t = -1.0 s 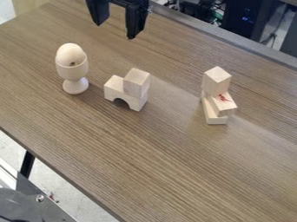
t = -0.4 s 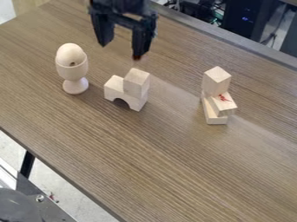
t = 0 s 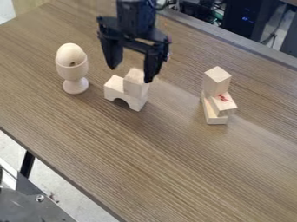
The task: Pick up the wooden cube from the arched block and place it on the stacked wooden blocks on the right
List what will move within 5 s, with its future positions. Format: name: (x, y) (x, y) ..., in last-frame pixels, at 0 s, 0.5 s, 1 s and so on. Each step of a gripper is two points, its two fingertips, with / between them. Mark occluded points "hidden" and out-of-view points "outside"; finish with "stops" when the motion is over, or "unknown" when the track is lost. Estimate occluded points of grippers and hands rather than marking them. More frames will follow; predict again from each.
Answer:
plain wooden cube: (136, 83) (136, 83) (136, 83) (137, 83) (141, 84) (169, 53) (218, 59) (254, 88) (250, 96) (243, 86) (244, 84)
black robot gripper: (112, 69)/(148, 82) (115, 71)/(150, 85) (119, 76)/(153, 90) (123, 83)/(153, 96) (129, 87)/(150, 96) (154, 57)/(182, 66) (200, 67)/(232, 76) (236, 98)/(270, 103) (232, 108)/(265, 105) (227, 97)/(258, 93) (230, 95)/(258, 90)

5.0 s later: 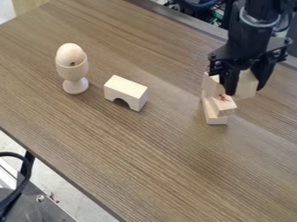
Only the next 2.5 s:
plain wooden cube: (244, 84) (239, 84) (236, 87) (233, 91) (231, 94) (230, 97)
black robot gripper: (230, 95)/(258, 90) (226, 95)/(253, 90) (223, 98)/(250, 93) (221, 101)/(247, 97) (216, 103)/(245, 99) (210, 104)/(245, 98)

